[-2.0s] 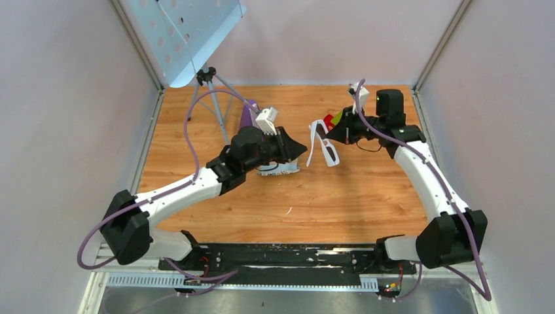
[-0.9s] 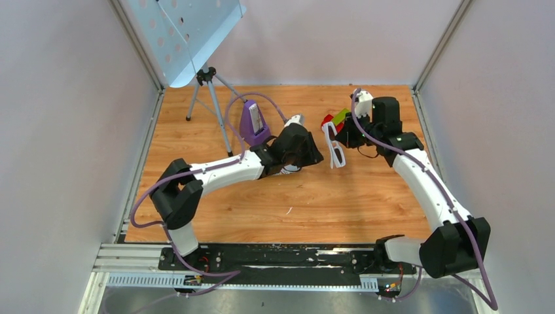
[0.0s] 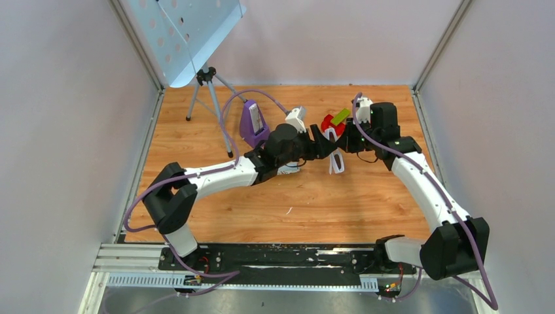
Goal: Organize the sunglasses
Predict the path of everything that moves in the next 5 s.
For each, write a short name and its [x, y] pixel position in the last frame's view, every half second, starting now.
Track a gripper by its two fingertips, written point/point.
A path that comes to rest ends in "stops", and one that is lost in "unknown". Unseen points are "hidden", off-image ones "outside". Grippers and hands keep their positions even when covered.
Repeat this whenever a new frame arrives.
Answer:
white sunglasses: [335, 151] [334, 151] [331, 152] [321, 160] [320, 169] [320, 171] [318, 170] [317, 172] [316, 175] [301, 170] [278, 152]
robot's left gripper: [323, 146]/[336, 145] [326, 149]/[332, 148] [327, 149]/[329, 149] [316, 158]/[317, 158] [318, 171]/[318, 170] [319, 167]/[318, 165] [319, 167]/[318, 165] [318, 168]/[318, 167] [303, 169]/[297, 148] [256, 153]/[268, 146] [222, 186]/[242, 178]
robot's right gripper: [336, 143]/[336, 143] [335, 144]/[335, 144] [334, 144]/[334, 144] [329, 146]/[338, 140] [349, 166]/[353, 149] [343, 177]/[337, 161] [329, 172]/[318, 155] [328, 165]/[322, 155] [328, 167]/[322, 155] [318, 172]/[313, 158] [290, 159]/[289, 148]

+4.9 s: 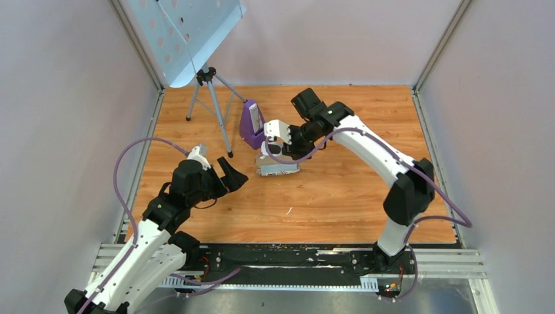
white sunglasses: [279, 151] [274, 159] [275, 160] [277, 162] [277, 164] [277, 169] [277, 174] [277, 177] hidden hidden hidden
flag-patterned glasses case: [278, 164] [278, 164] [278, 164] [278, 164] [278, 165] [278, 169] [277, 172] [277, 178] [278, 184] [279, 190] [279, 191]
robot's left gripper: [227, 184]/[246, 176] [207, 188]/[228, 179] [209, 194]/[230, 184] [209, 195]/[230, 185] [209, 195]/[230, 185] [206, 194]/[227, 184] [201, 188]/[224, 179] [206, 165]/[230, 161] [226, 155]/[245, 155] [252, 166]/[268, 171] [262, 175]/[273, 179]
robot's right gripper: [293, 159]/[292, 147] [285, 166]/[285, 157] [290, 168]/[289, 160] [288, 169]/[288, 161] [290, 171]/[289, 163] [288, 176]/[289, 168] [285, 182]/[287, 173] [287, 187]/[287, 177] [290, 192]/[287, 181] stops

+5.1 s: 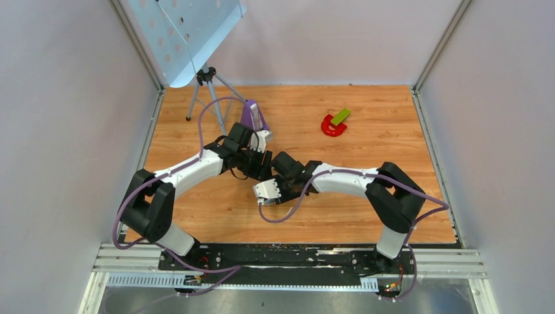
robot's left gripper: [264, 177]/[273, 180] [265, 177]/[270, 179] [268, 178]/[272, 180] [271, 179]/[274, 180] [273, 179]/[275, 180] [270, 178]/[276, 181] [269, 174]/[279, 179] [274, 184]/[278, 186] [270, 180]/[272, 182] stops
robot's right gripper: [291, 192]/[287, 181] [293, 193]/[288, 182] [294, 197]/[290, 187] [296, 200]/[290, 184] [296, 200]/[290, 184] [295, 203]/[291, 187] [296, 204]/[293, 189] [296, 199]/[293, 183] [293, 192]/[290, 176] [295, 188]/[294, 172] [298, 190]/[297, 181]

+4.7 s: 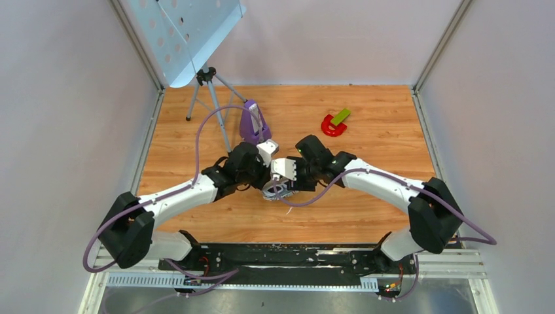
white sunglasses: [281, 188] [280, 191] [280, 193] [281, 194] [283, 195] hidden hidden hidden [289, 203] [292, 205] [297, 207]
flag-patterned glasses case: [281, 186] [280, 189] [280, 191] [281, 191] [283, 192] [283, 194] [283, 196] [285, 198] [287, 200] [291, 203] [296, 206]
robot's left gripper: [269, 177]/[271, 178] [270, 178]/[272, 180] [269, 179]/[271, 181] [269, 178]/[271, 180] [266, 176]/[274, 183] [266, 158]/[277, 165] [282, 176]/[285, 178] [287, 182]/[290, 184] [290, 180]/[292, 182] [281, 200]/[283, 201] [281, 198]/[283, 199]
robot's right gripper: [299, 185]/[299, 170] [297, 197]/[294, 188] [295, 197]/[292, 188] [291, 200]/[289, 193] [290, 202]/[289, 201] [291, 204]/[291, 204] [291, 204]/[291, 204] [291, 205]/[291, 205] [292, 202]/[292, 200] [291, 194]/[291, 192] [297, 190]/[296, 188]

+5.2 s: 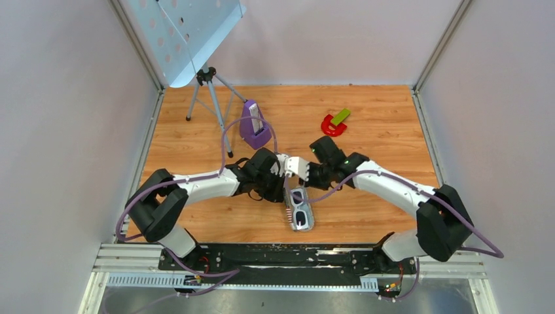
robot's left gripper: [281, 199]/[283, 200] [285, 202]/[287, 203] [288, 206]/[290, 208] [304, 202]/[306, 203] [303, 204]/[305, 205] [293, 195]/[297, 197] [255, 214]/[260, 217] [269, 216]/[274, 219] [285, 210]/[289, 212] [291, 211]/[295, 213] [295, 212]/[298, 214]
robot's right gripper: [310, 186]/[311, 181] [314, 207]/[316, 201] [311, 208]/[312, 206] [311, 206]/[312, 205] [312, 204]/[312, 203] [310, 201]/[312, 197] [305, 203]/[307, 199] [306, 205]/[308, 203] stops

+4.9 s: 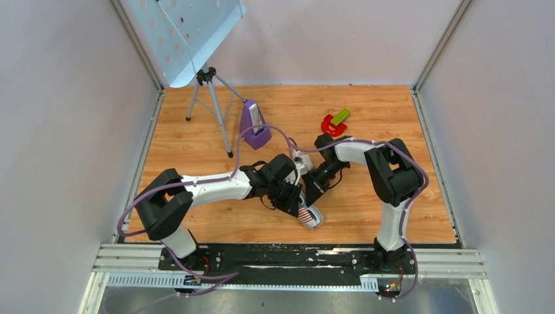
flag-patterned glasses case: [304, 209] [309, 207] [313, 203] [312, 202] [311, 204] [311, 204] [312, 204] [318, 198] [322, 192] stops
robot's left gripper: [294, 213]/[298, 214] [299, 211]/[303, 212] [305, 205]/[308, 207] [317, 197]/[320, 198] [321, 192]/[324, 193] [312, 189]/[315, 190] [308, 200]/[310, 201] [314, 200]/[316, 201] [310, 205]/[312, 206] [334, 185]/[339, 189] [339, 192]/[344, 195]
robot's right gripper: [307, 205]/[308, 204] [308, 203]/[309, 202] [310, 199]/[311, 199] [311, 198]/[312, 198] [311, 199]/[312, 199] [311, 200]/[311, 199] [311, 200]/[312, 199] [313, 195]/[315, 195] [323, 187]/[326, 187] stops

